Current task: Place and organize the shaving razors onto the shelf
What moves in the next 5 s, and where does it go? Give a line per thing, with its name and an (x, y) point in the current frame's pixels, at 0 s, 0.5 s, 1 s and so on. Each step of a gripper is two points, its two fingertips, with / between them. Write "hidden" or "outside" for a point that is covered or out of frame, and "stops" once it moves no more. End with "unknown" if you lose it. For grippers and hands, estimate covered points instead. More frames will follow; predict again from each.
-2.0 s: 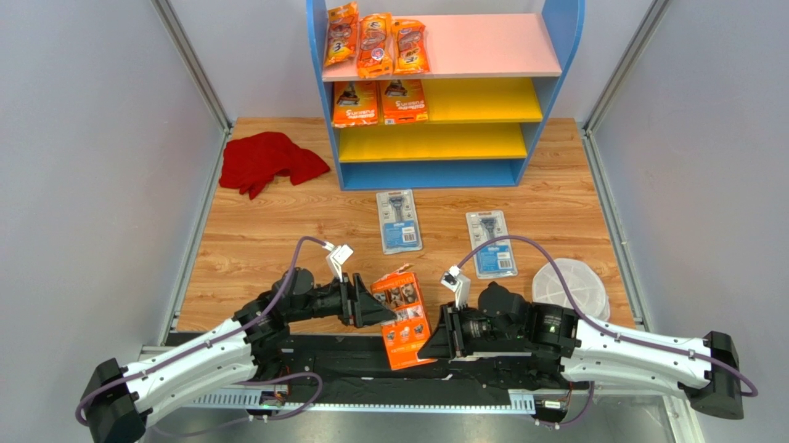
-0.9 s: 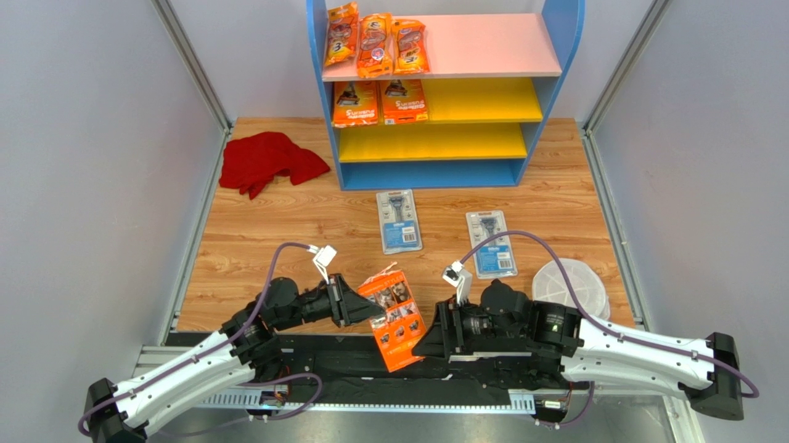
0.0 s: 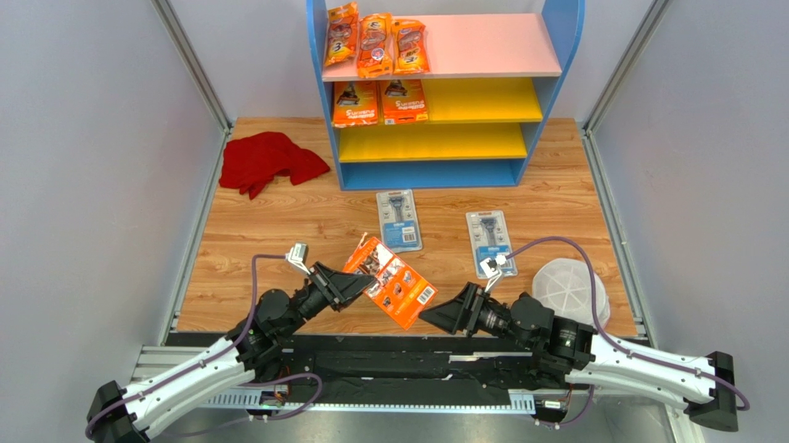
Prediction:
orange razor box: (390, 282) (391, 281) (391, 277) (399, 280) (404, 284) (403, 280) (372, 258) (391, 199) (434, 148) (459, 125) (479, 105)
robot's left gripper: (373, 278)/(374, 276) (375, 276)/(375, 273) (374, 273)/(374, 270) (370, 285)/(380, 276) (319, 270)/(349, 263) (294, 286)/(329, 280) (294, 290)/(328, 283) stops
robot's right gripper: (420, 315)/(431, 315) (411, 308)/(416, 307) (410, 305)/(412, 305) (417, 310)/(420, 310) (421, 312)/(425, 312) (421, 307)/(426, 307) (384, 292)/(388, 292) (399, 219)/(402, 220) (444, 176)/(445, 180) (472, 156)/(471, 161) (486, 129)/(484, 134)

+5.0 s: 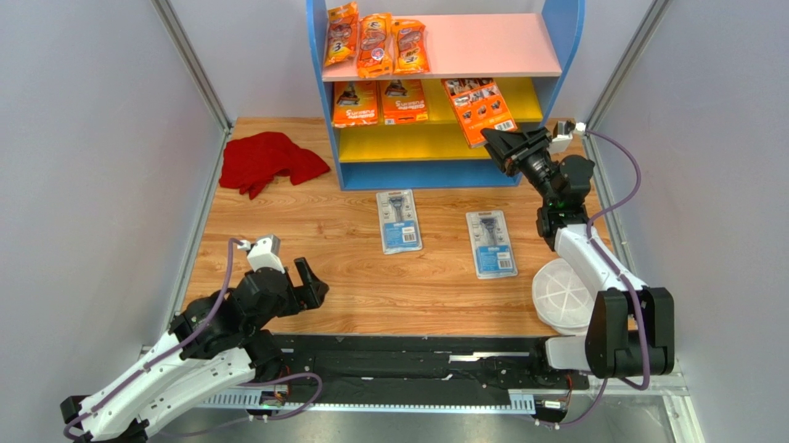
orange razor box: (478, 105) (472, 90) (459, 84) (445, 81) (445, 80) (445, 91) stops
robot's left gripper: (294, 293)/(326, 286) (294, 291)/(326, 285) (296, 288)/(327, 283) (297, 288)/(328, 284) (297, 287)/(327, 284) (300, 289)/(329, 286) (302, 291)/(331, 288) (307, 291)/(337, 290) stops
robot's right gripper: (485, 128)/(484, 133) (475, 111)/(474, 117) (459, 105)/(458, 111) (447, 100)/(447, 106) (443, 93)/(444, 109) (441, 102)/(444, 126) (436, 117)/(444, 141) (463, 185)/(486, 202) (495, 225)/(525, 232) (487, 237)/(504, 239) (491, 236)/(492, 236)

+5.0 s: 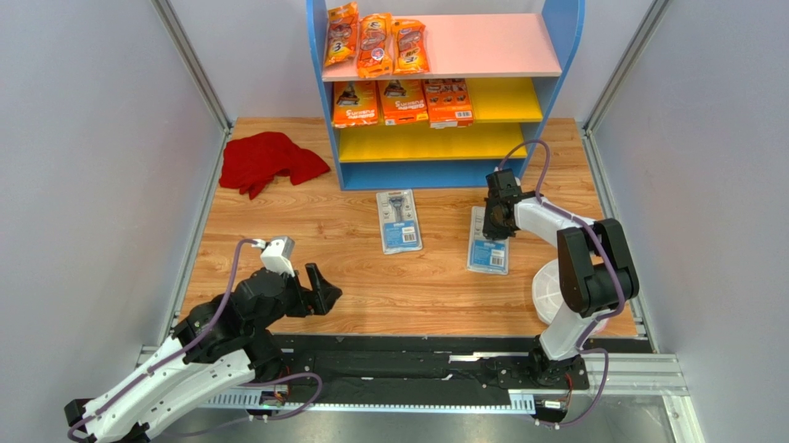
blue razor blister pack: (489, 240) (475, 243) (426, 270) (396, 288) (386, 297) (393, 282) (433, 239) (446, 242) (445, 241) (449, 236) (455, 235)
robot's left gripper: (310, 290)/(340, 290) (325, 288)/(354, 289) (352, 280)/(379, 281) (365, 284)/(378, 284) (375, 282)/(375, 282) (383, 265)/(383, 265) (414, 226)/(414, 226) (428, 228)/(428, 228) (427, 227)/(427, 227) (430, 218)/(430, 218) (439, 223)/(439, 223)
robot's right gripper: (491, 236)/(492, 236) (487, 237)/(489, 237) (426, 266)/(428, 265) (389, 291)/(390, 290) (379, 291)/(404, 282) (430, 281)/(453, 279) (441, 283)/(457, 286) (462, 275)/(470, 278) (455, 277)/(463, 281) (458, 283)/(468, 288) (460, 277)/(467, 280)

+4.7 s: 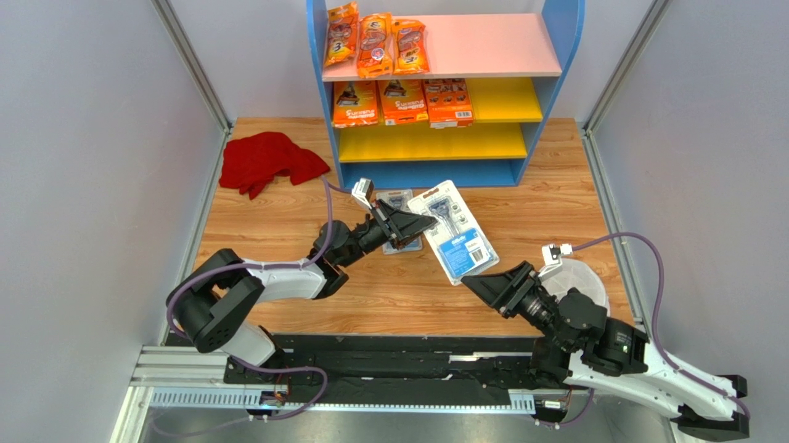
blue razor blister pack: (452, 233) (457, 237) (460, 238) (463, 241) (458, 236) (409, 183) (391, 94) (443, 24) (475, 8) (464, 20) (457, 37)
robot's left gripper: (435, 218)/(435, 218) (440, 225)/(440, 225) (435, 247)/(437, 234) (389, 230)/(410, 229) (294, 280)/(330, 276) (290, 284)/(327, 280) stops
robot's right gripper: (463, 279)/(471, 284) (461, 276)/(463, 277) (463, 276)/(464, 277) (466, 279)/(467, 279) (462, 275)/(463, 275) (418, 230)/(420, 230) (390, 138)/(392, 138) (449, 58)/(450, 60) (468, 37)/(469, 39) (457, 46)/(458, 48) (453, 51)/(456, 61)

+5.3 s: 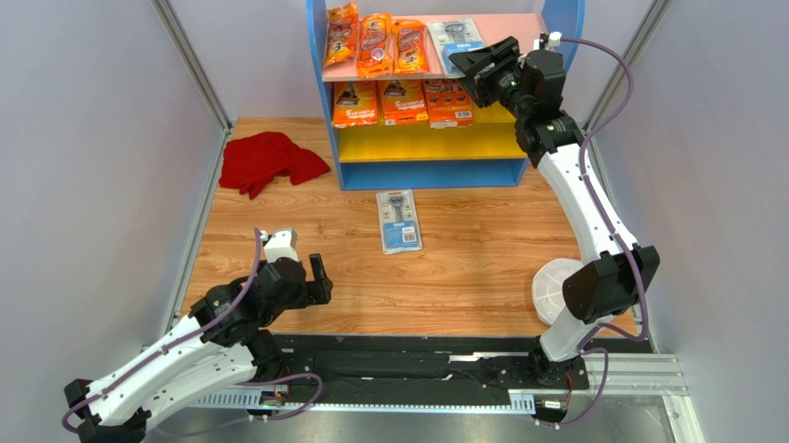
blue razor blister pack: (398, 221) (398, 221) (398, 221) (398, 221) (398, 221) (398, 221) (398, 221) (398, 221) (398, 221) (397, 226) (399, 239)
robot's right gripper: (455, 55)/(462, 73) (444, 67)/(452, 86) (434, 65)/(442, 84) (430, 73)/(438, 93) (446, 84)/(456, 105) (468, 175)/(484, 187) (423, 219)/(446, 226) (393, 211)/(414, 212) (397, 213)/(413, 213) (395, 220)/(408, 220) (400, 229)/(401, 229)

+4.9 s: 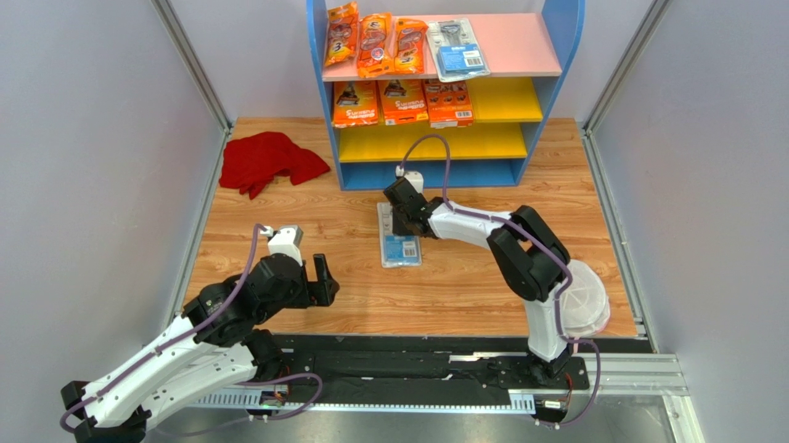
blue razor blister pack: (398, 235) (407, 270) (412, 289) (403, 302) (395, 305) (388, 306) (396, 282) (402, 262) (409, 261) (408, 258) (402, 254)
robot's left gripper: (303, 286)/(337, 285) (318, 287)/(350, 288) (354, 291)/(378, 291) (372, 290)/(389, 288) (383, 285)/(383, 285) (379, 289)/(379, 289) (387, 265)/(387, 265) (380, 243)/(380, 243) (390, 247)/(390, 247) (388, 245)/(388, 245) (380, 242)/(380, 242)
robot's right gripper: (400, 229)/(401, 229) (407, 262)/(409, 262) (412, 281)/(413, 281) (400, 293)/(401, 293) (397, 299)/(399, 298) (409, 292)/(435, 281) (448, 285)/(468, 283) (444, 294)/(460, 296) (433, 290)/(443, 289) (431, 293)/(438, 293) (432, 293)/(441, 295)

